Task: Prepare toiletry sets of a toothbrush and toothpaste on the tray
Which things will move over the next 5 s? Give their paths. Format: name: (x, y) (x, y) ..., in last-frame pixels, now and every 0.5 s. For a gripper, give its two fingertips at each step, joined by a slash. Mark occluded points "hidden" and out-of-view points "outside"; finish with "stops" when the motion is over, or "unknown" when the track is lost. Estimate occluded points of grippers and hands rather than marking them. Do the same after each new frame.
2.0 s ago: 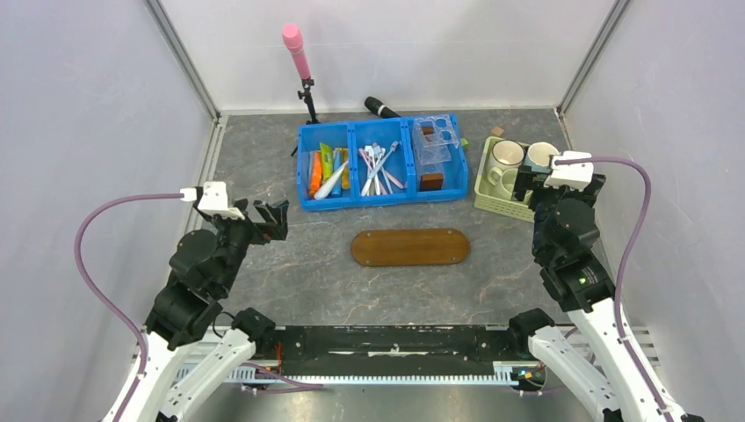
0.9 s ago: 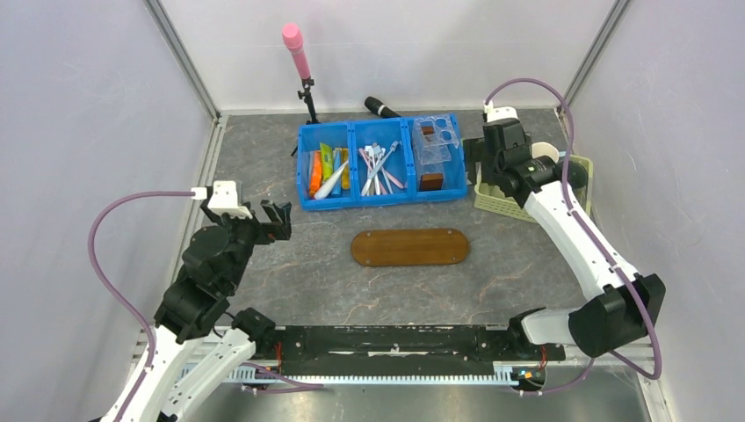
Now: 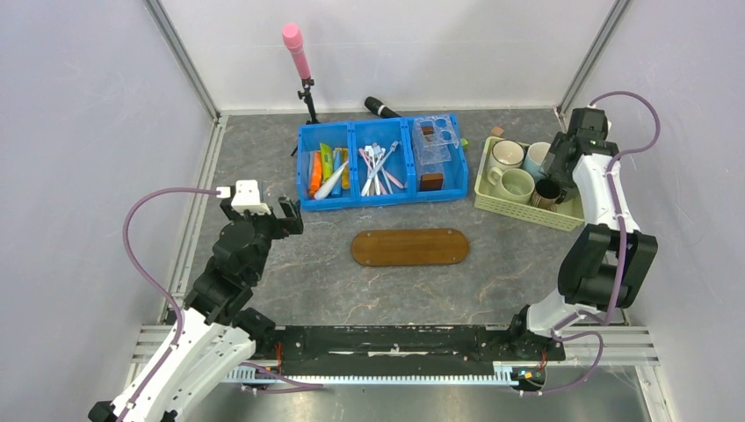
dark grey mug: (568, 176) (568, 176) (568, 176) (567, 176) (567, 174) (577, 165) (557, 169) (513, 185) (472, 217) (454, 231) (451, 235)
robot's right gripper: (549, 175)/(574, 185) (564, 157)/(579, 165) (572, 181)/(585, 190) (571, 187)/(581, 195) (575, 190)/(576, 191) (594, 177)/(596, 179) (583, 176)/(584, 177) (527, 193)/(529, 194) (489, 222)/(490, 223) (471, 237)/(473, 237) (467, 240)/(469, 241)

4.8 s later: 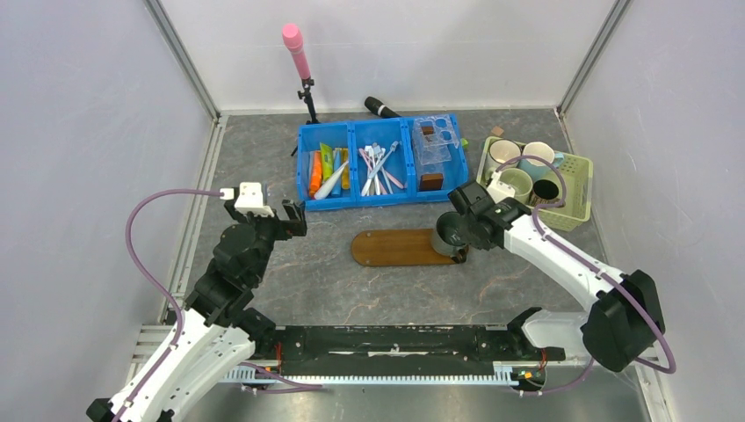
robot's right gripper: (467, 239)/(469, 240) (468, 243)/(470, 243) (467, 242)/(470, 244) (461, 240)/(474, 247) (457, 203)/(486, 214) (470, 174)/(509, 168) (467, 125)/(497, 116) (450, 126)/(471, 120) (448, 133)/(462, 129) (448, 133)/(461, 130) (447, 119)/(460, 115)

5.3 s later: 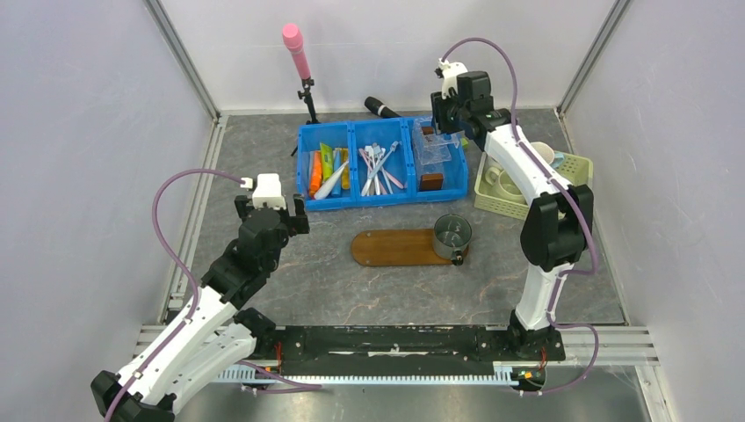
clear plastic toothbrush holder: (435, 140) (435, 140) (435, 139) (425, 141) (401, 162) (383, 198) (380, 204) (381, 208) (379, 209) (378, 210) (385, 219)
robot's left gripper: (264, 206)/(300, 205) (264, 206)/(300, 204) (263, 206)/(299, 204) (266, 206)/(302, 205) (277, 193)/(313, 190) (315, 186)/(345, 179) (343, 200)/(367, 190) (360, 205)/(375, 199) (367, 204)/(370, 203) (361, 205)/(363, 205) (372, 196)/(374, 197)
robot's right gripper: (435, 123)/(445, 120) (438, 130)/(444, 129) (440, 135)/(440, 135) (444, 123)/(444, 123) (418, 159)/(418, 159) (392, 201)/(392, 201) (394, 202)/(394, 202) (391, 206)/(391, 206) (385, 209)/(387, 208) (374, 214)/(393, 208) (407, 213)/(443, 206)

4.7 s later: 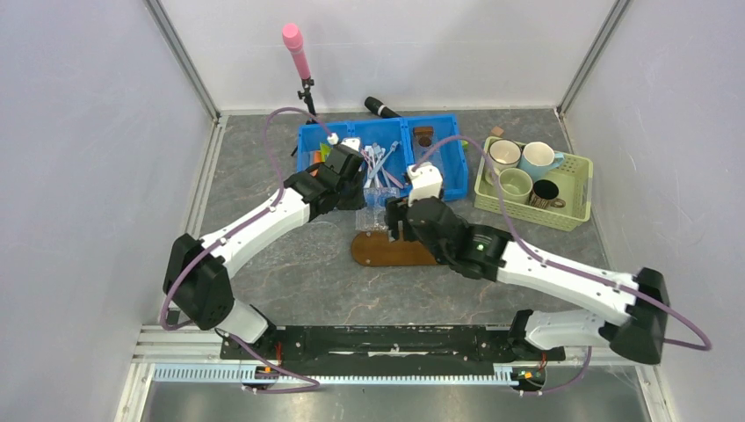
clear plastic toothbrush holder: (377, 210) (393, 227) (404, 240) (408, 240) (410, 241) stops
robot's left gripper: (360, 201)/(363, 201) (386, 201)/(388, 202) (408, 222)/(409, 225) (414, 219)/(414, 222) (419, 222)/(419, 229) (423, 202)/(425, 226) (383, 187)/(408, 204) (380, 236)/(393, 236) (388, 233)/(394, 232) (394, 235)/(396, 235) (396, 231)/(397, 231)
robot's right gripper: (386, 216)/(415, 207) (435, 206)/(473, 203) (466, 206)/(505, 209) (473, 208)/(511, 212) (477, 209)/(515, 213) (479, 208)/(517, 213) (466, 210)/(504, 211) (453, 212)/(489, 210) stops

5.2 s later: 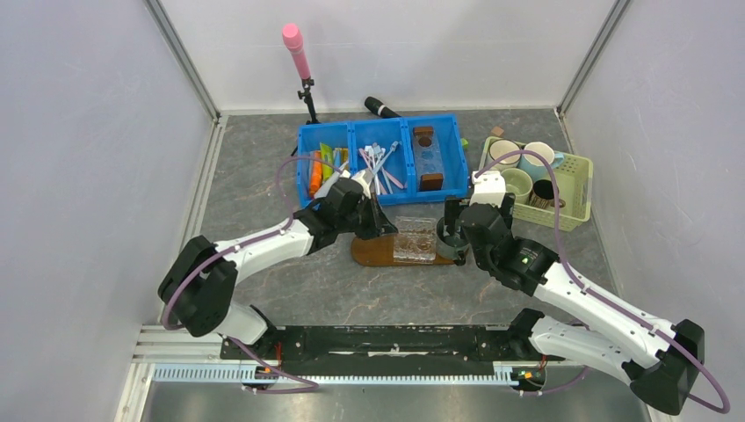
robot's left gripper: (395, 231)/(396, 230) (391, 230)/(391, 229) (393, 231)/(393, 231) (393, 232)/(396, 231) (395, 233)/(398, 232) (379, 233)/(399, 226) (322, 200)/(354, 193) (303, 184)/(337, 178) (311, 156)/(344, 156) (323, 163)/(343, 171) (334, 172)/(345, 178)
robot's right gripper: (451, 211)/(487, 209) (451, 211)/(487, 209) (451, 211)/(487, 209) (451, 211)/(487, 209) (451, 211)/(487, 209) (451, 211)/(488, 209) (450, 195)/(488, 191) (460, 177)/(496, 173) (468, 179)/(504, 179) (467, 186)/(502, 186) (472, 188)/(507, 186)

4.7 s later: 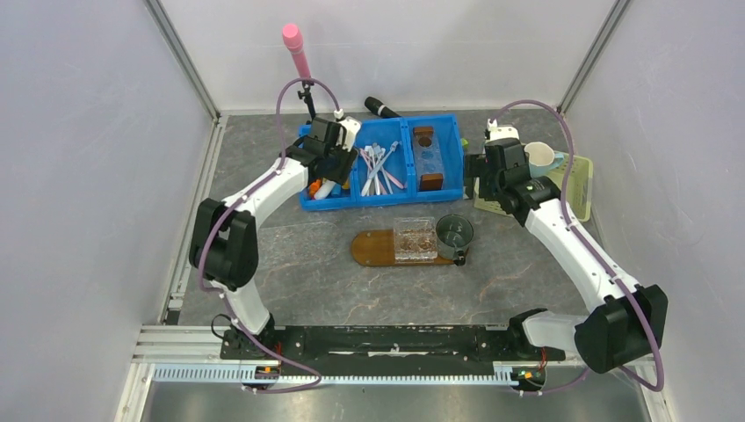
white toothpaste tube: (331, 182) (328, 179) (327, 173) (364, 174) (420, 191) (425, 203) (425, 206) (425, 207) (426, 209) (426, 210) (424, 216)
robot's left gripper: (327, 166)/(345, 175) (338, 173)/(341, 174) (332, 154)/(335, 155) (372, 153)/(375, 155) (431, 185)/(433, 189) (432, 195)/(434, 198) (432, 196)/(435, 199) (432, 199)/(434, 202) (433, 200)/(435, 204) stops
robot's right gripper: (470, 187)/(506, 186) (474, 189)/(510, 186) (474, 189)/(510, 186) (472, 189)/(507, 186) (476, 187)/(512, 184) (481, 191)/(518, 188) stops

